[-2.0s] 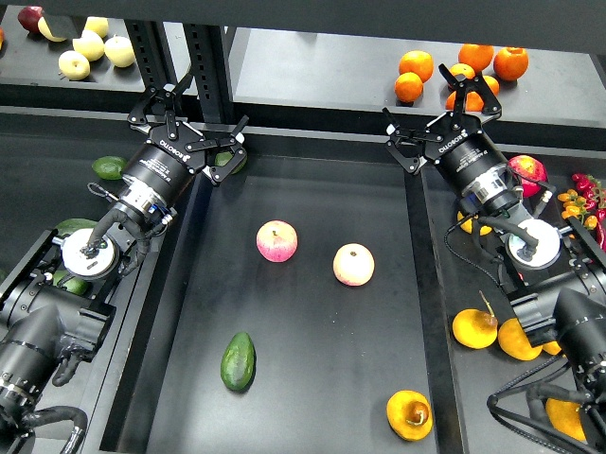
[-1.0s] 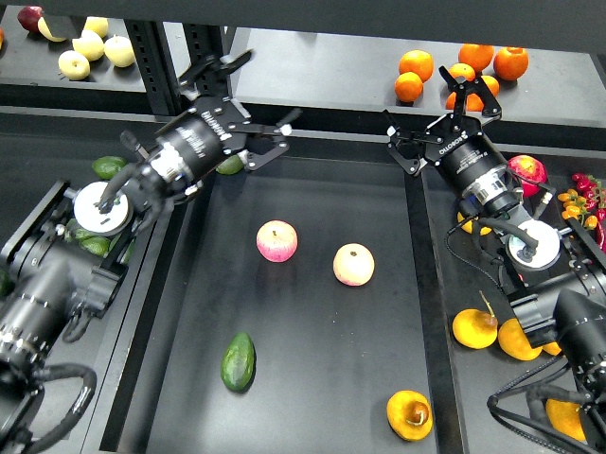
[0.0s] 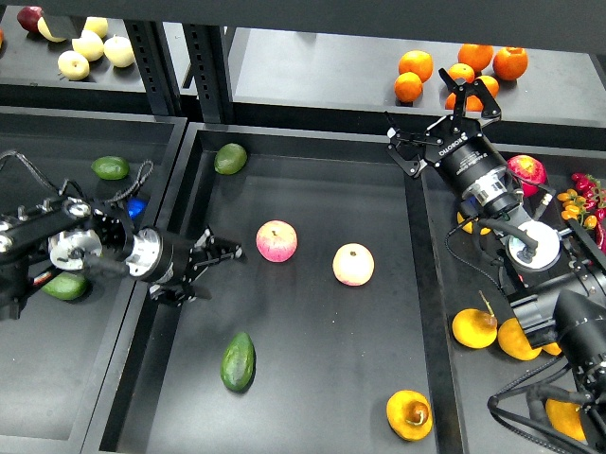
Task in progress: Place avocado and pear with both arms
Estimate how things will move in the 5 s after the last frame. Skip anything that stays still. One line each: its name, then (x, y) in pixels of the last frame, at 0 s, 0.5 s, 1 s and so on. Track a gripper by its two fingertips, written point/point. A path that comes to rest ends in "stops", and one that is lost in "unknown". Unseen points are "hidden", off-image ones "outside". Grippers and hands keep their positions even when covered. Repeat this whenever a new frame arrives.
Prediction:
dark green avocado: (238, 361) (238, 361) (238, 361) (237, 363) (236, 369) (234, 369) (169, 303) (69, 278) (20, 296) (4, 309) (2, 326)
robot's left gripper: (234, 272)/(198, 303) (238, 311)/(197, 333) (235, 342)/(192, 360) (240, 355)/(197, 374) (236, 371)/(211, 382) (247, 360)/(230, 369) (163, 285)/(146, 297) (65, 268)/(45, 282) (26, 287)/(5, 303) (0, 304)/outside outside
robot's right gripper: (450, 80)/(399, 116) (450, 79)/(399, 115) (450, 84)/(399, 119) (450, 86)/(399, 121) (450, 90)/(399, 124) (450, 94)/(400, 128) (450, 96)/(400, 130) stops

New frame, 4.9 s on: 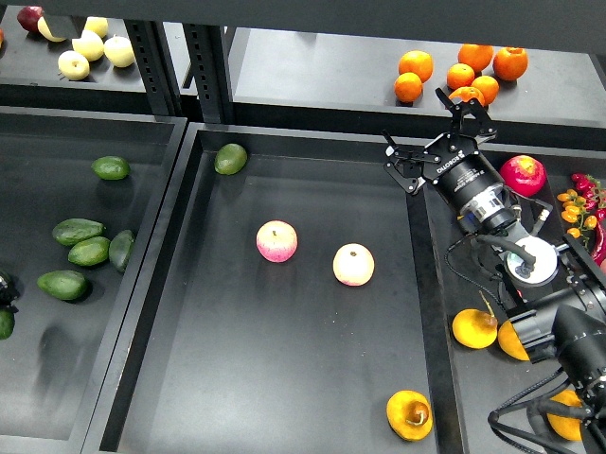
dark green avocado: (1, 322) (5, 337) (10, 349) (22, 350) (22, 349) (21, 349) (19, 350) (19, 350) hidden hidden hidden
robot's left gripper: outside (8, 331)/outside (15, 345)/outside (27, 339)/outside (33, 330)/outside (78, 230)/(67, 272) (92, 154)/(106, 200) (126, 110)/(159, 156) (187, 94)/(231, 132) (150, 81)/(202, 111) (133, 86)/(188, 109)
robot's right gripper: (447, 99)/(397, 134) (446, 99)/(397, 134) (446, 99)/(397, 133) (446, 100)/(397, 135) (446, 101)/(397, 135) (446, 101)/(397, 136) (446, 102)/(397, 136) (447, 101)/(398, 135) (448, 100)/(399, 134) (448, 101)/(399, 135) (435, 106)/(389, 144)

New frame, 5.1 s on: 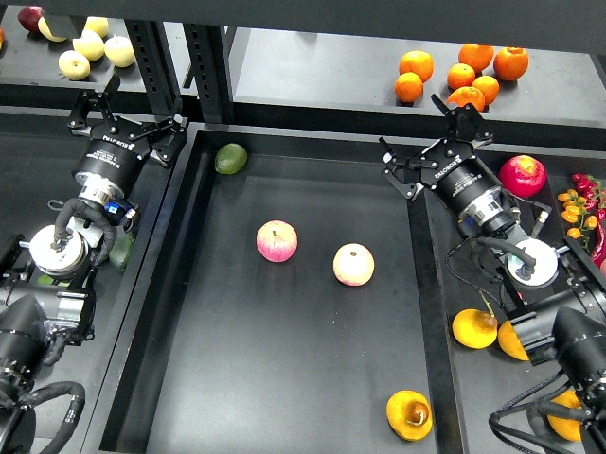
robot's right gripper: (423, 106)/(380, 146) (345, 128)/(326, 184) (337, 159)/(335, 218) (351, 191)/(360, 249) (409, 239)/(427, 292) (440, 291)/(465, 341) (455, 335)/(487, 381) (443, 358)/(475, 404) (425, 364)/(456, 409) (418, 375)/(449, 420) (416, 383)/(444, 425)

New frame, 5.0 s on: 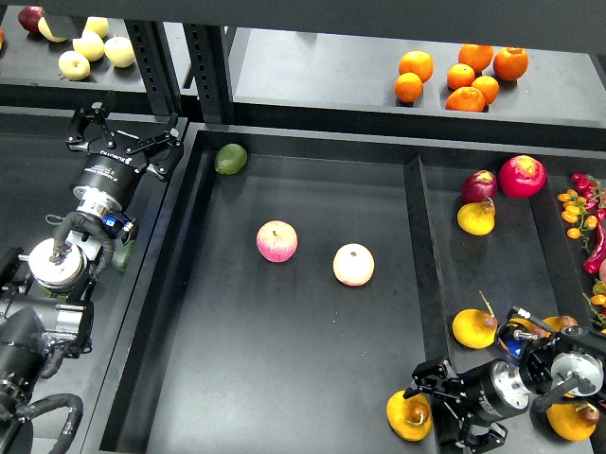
yellow pear: (409, 415) (409, 415) (407, 413) (409, 410) (398, 380) (435, 370) (474, 361) (502, 363) (511, 395) (503, 403) (500, 403)
robot's right gripper: (416, 382)/(445, 424) (412, 390)/(432, 422) (416, 387)/(428, 406) (427, 389)/(429, 392) (421, 366)/(422, 368) (423, 322)/(424, 324) (499, 325)/(499, 327) (533, 358)/(534, 361) (535, 383)/(536, 387) (526, 390)/(528, 397) (523, 379)/(534, 420)

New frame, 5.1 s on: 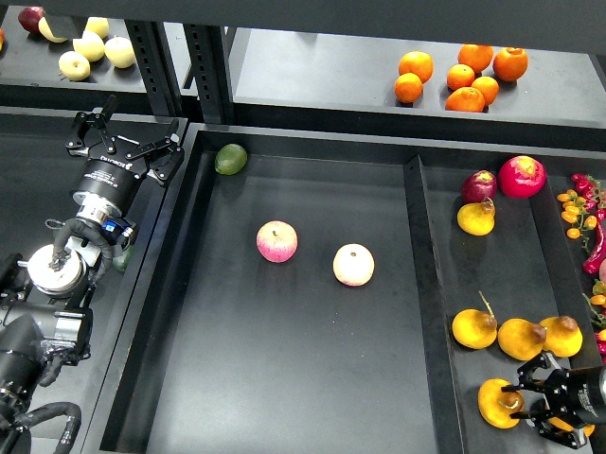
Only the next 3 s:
robot's left gripper: (130, 104)/(184, 126) (130, 104)/(185, 126) (129, 115)/(183, 137) (132, 120)/(186, 143) (144, 123)/(196, 148) (142, 115)/(196, 140) (142, 114)/(196, 139)
robot's right gripper: (525, 377)/(537, 422) (548, 356)/(562, 409) (571, 258)/(568, 311) (547, 168)/(525, 220) (471, 141)/(439, 190) (433, 117)/(388, 157) (433, 145)/(391, 181)

